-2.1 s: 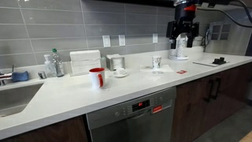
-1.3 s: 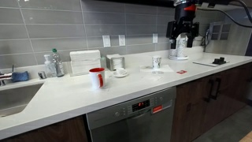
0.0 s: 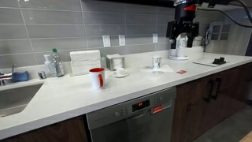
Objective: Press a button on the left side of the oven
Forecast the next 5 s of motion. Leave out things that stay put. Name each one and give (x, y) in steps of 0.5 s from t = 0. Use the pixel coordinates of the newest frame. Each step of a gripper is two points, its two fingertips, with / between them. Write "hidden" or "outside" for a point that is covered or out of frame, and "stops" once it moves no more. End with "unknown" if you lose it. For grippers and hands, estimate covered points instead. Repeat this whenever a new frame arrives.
gripper: (189, 48)/(174, 49) (189, 48)/(174, 49) (189, 48)/(174, 49) (188, 48)/(173, 49) (182, 50)/(167, 52) (173, 57)/(159, 59) (169, 61)/(154, 63) (163, 77)/(147, 79) (153, 88)/(138, 91) (148, 89)/(135, 93) (148, 96)/(138, 99)

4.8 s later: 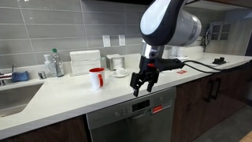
gripper: (148, 92)/(136, 96) (145, 101)/(140, 102) (139, 108)/(139, 108) (140, 110)/(140, 110) (139, 109)/(139, 109) (133, 109)/(133, 109) (130, 109)/(130, 109) (129, 110)/(129, 110) (129, 110)/(129, 110) (129, 110)/(129, 110) (132, 114)/(132, 114)

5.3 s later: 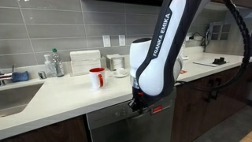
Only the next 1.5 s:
gripper: (140, 113)/(139, 113) (155, 99)/(147, 102) (165, 84)/(151, 85) (177, 69)/(158, 70)

